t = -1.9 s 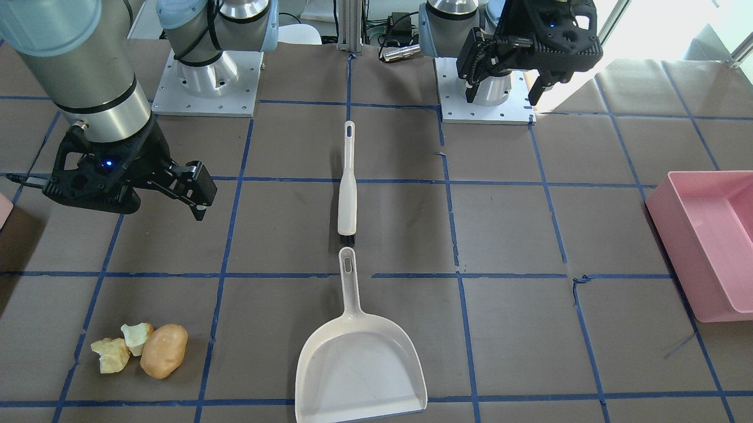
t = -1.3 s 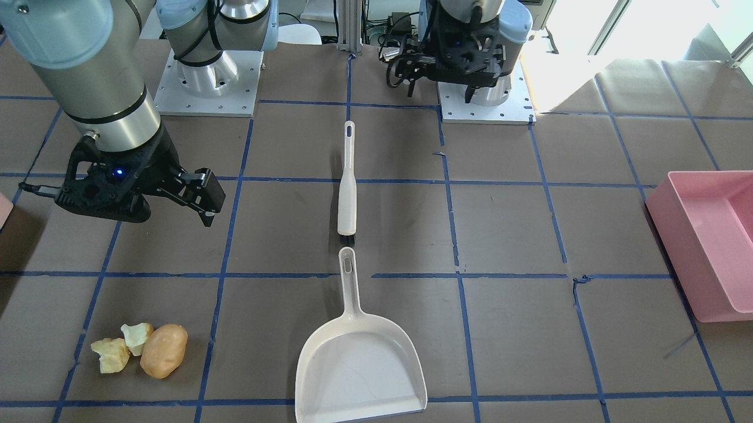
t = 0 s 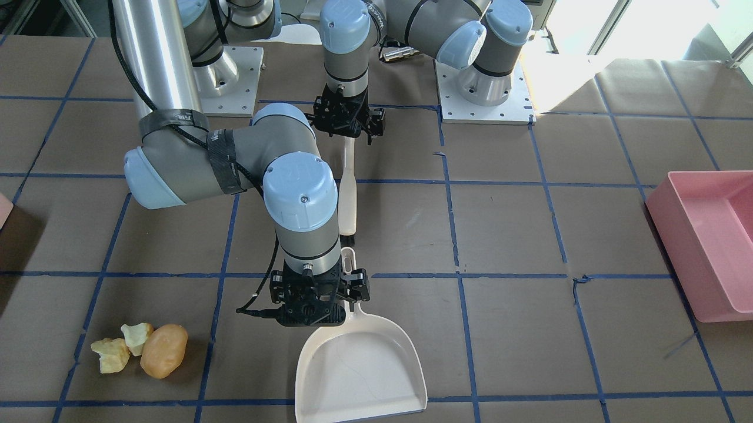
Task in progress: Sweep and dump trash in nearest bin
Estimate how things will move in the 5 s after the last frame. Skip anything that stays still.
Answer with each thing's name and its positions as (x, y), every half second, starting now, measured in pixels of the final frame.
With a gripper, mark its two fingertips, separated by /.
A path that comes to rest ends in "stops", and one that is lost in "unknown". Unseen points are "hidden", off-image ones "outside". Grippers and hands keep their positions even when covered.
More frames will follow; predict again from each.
white hand brush: (347, 192) (347, 192) (347, 191) (347, 190) (347, 189) (361, 182) (395, 167) (438, 178) (436, 216) (413, 258) (367, 269)
white dustpan: (359, 360) (359, 360) (359, 360) (359, 360) (359, 360) (356, 360) (351, 362) (309, 346) (214, 289) (112, 224) (92, 224)
robot's left gripper: (368, 143)/(333, 136) (368, 146)/(334, 140) (366, 147)/(337, 141) (359, 146)/(345, 143) (357, 142)/(349, 141) (372, 122)/(363, 121) (395, 110)/(386, 110) (434, 110)/(423, 110) (437, 143)/(425, 143) (414, 167)/(401, 167) (387, 173)/(374, 171)
robot's right gripper: (349, 304)/(300, 304) (362, 305)/(315, 307) (371, 298)/(325, 301) (372, 291)/(328, 294) (373, 286)/(335, 289) (369, 284)/(343, 286) (356, 284)/(341, 285) (314, 263)/(297, 264) (199, 193)/(180, 196) (105, 133)/(86, 137) (55, 118)/(38, 123)

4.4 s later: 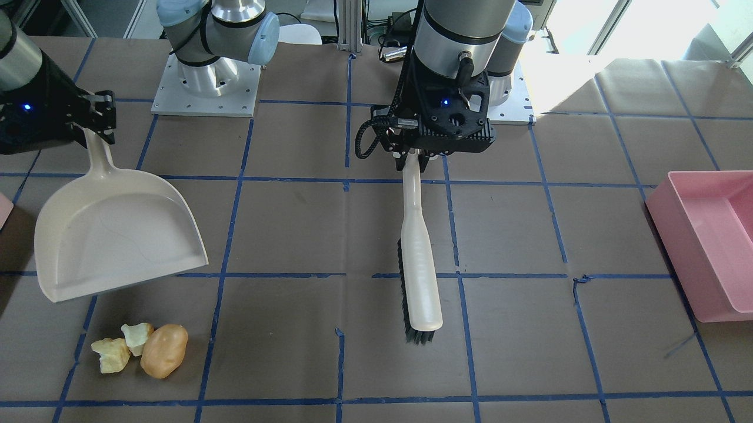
white hand brush: (418, 257) (372, 267) (327, 278) (285, 293) (246, 311) (208, 330) (174, 333) (147, 316) (124, 289) (109, 263) (165, 254)
white dustpan: (114, 224) (94, 224) (73, 224) (65, 233) (65, 248) (66, 263) (66, 275) (72, 281) (82, 283) (90, 285) (72, 283)
brown potato: (164, 350) (164, 350) (164, 350) (163, 350) (163, 350) (163, 349) (148, 338) (126, 313) (107, 284) (88, 258) (74, 261)
yellow food scrap: (111, 355) (111, 355) (111, 355) (111, 355) (111, 355) (111, 355) (103, 350) (92, 339) (83, 326) (73, 313) (50, 311)
pale food scrap: (136, 337) (136, 337) (136, 337) (136, 337) (136, 337) (136, 337) (122, 327) hidden hidden hidden hidden
robot's left gripper: (416, 167)/(403, 166) (390, 171)/(378, 169) (364, 195)/(352, 191) (325, 233)/(314, 229) (274, 276)/(264, 270) (245, 289)/(237, 283) (230, 285)/(221, 280) (188, 277)/(181, 271) (168, 249)/(162, 242) (171, 227)/(166, 221) (176, 209)/(171, 202)
robot's right gripper: (111, 139)/(92, 143) (57, 117)/(40, 122) (60, 143)/(43, 147) (65, 163)/(49, 168) (50, 178)/(35, 185) (38, 198)/(23, 206) (35, 210)/(21, 219) (46, 218)/(31, 227) (49, 220)/(35, 229) stops

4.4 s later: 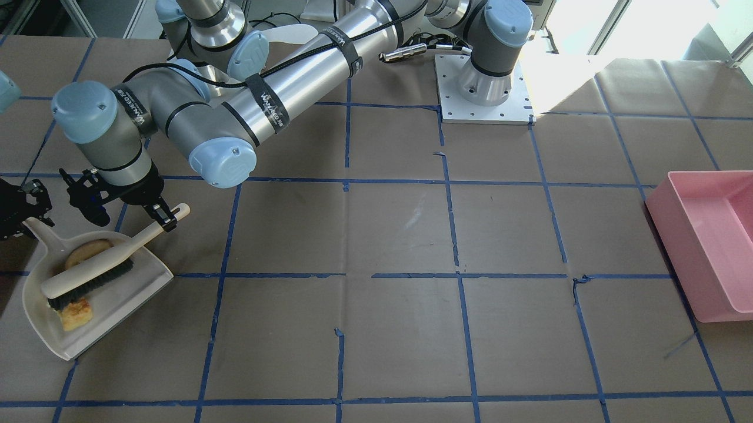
white hand brush: (104, 264) (159, 255) (214, 246) (270, 237) (350, 222) (354, 220) (348, 220) (342, 221) stops
white dustpan: (92, 286) (74, 284) (55, 282) (36, 279) (1, 256) hidden hidden hidden hidden hidden hidden
brown potato: (89, 257) (76, 260) (62, 264) (48, 266) (17, 236) hidden hidden hidden hidden hidden hidden
yellow food scrap: (75, 314) (53, 311) (30, 309) (8, 307) hidden hidden hidden hidden hidden hidden hidden
robot's left gripper: (170, 229)/(165, 223) (174, 211)/(169, 205) (219, 194)/(213, 188) (317, 179)/(309, 175) (367, 162)/(358, 160) (358, 164)/(350, 164) (354, 169)/(346, 169) (349, 171)/(341, 171) (352, 172)/(337, 170) (352, 173)/(333, 172) (363, 184)/(326, 177)
robot's right gripper: (52, 223)/(38, 232) (52, 225)/(38, 234) (41, 224)/(25, 233) (2, 207)/outside outside outside outside outside outside outside outside

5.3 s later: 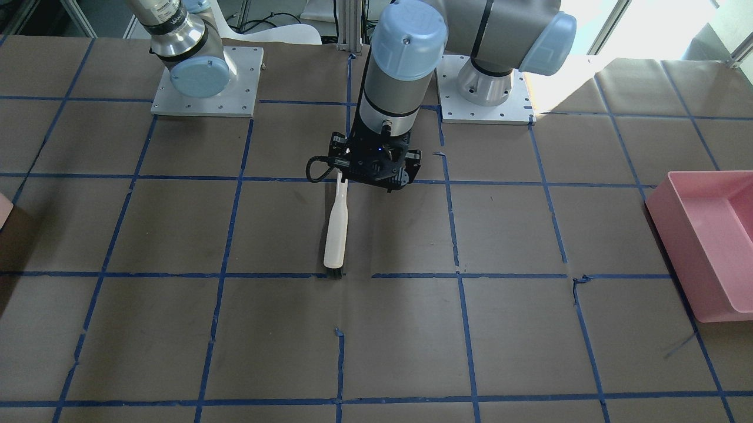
white dustpan: hidden hidden hidden hidden hidden hidden hidden hidden (138, 333) (242, 348) (304, 364)
robot's left gripper: (386, 188)/(345, 180) (457, 183)/(408, 172) (507, 175)/(448, 165) (520, 165)/(461, 156) (525, 160)/(466, 152) stops
robot's right gripper: outside outside outside outside outside outside outside (23, 194)/(3, 195) (189, 247)/(171, 248) (287, 265)/(269, 266) (321, 280)/(305, 281)

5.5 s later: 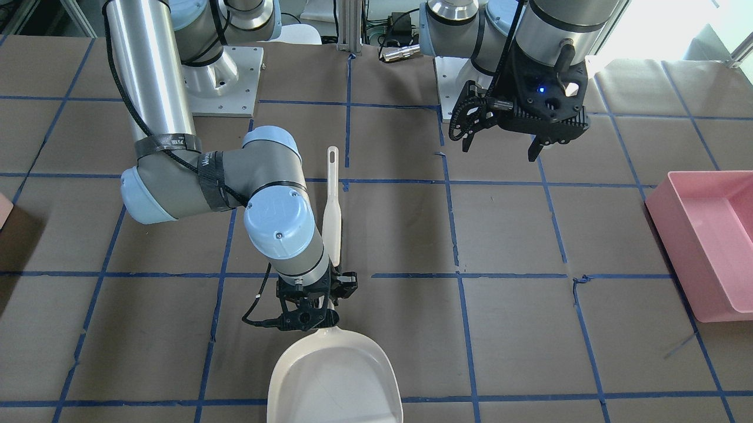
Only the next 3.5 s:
robot's right gripper: (335, 298)/(320, 299) (336, 299)/(321, 301) (342, 300)/(327, 302) (343, 300)/(327, 302) (348, 301)/(323, 304) (342, 311)/(293, 315) (267, 284)/(212, 281) (199, 194)/(143, 186)

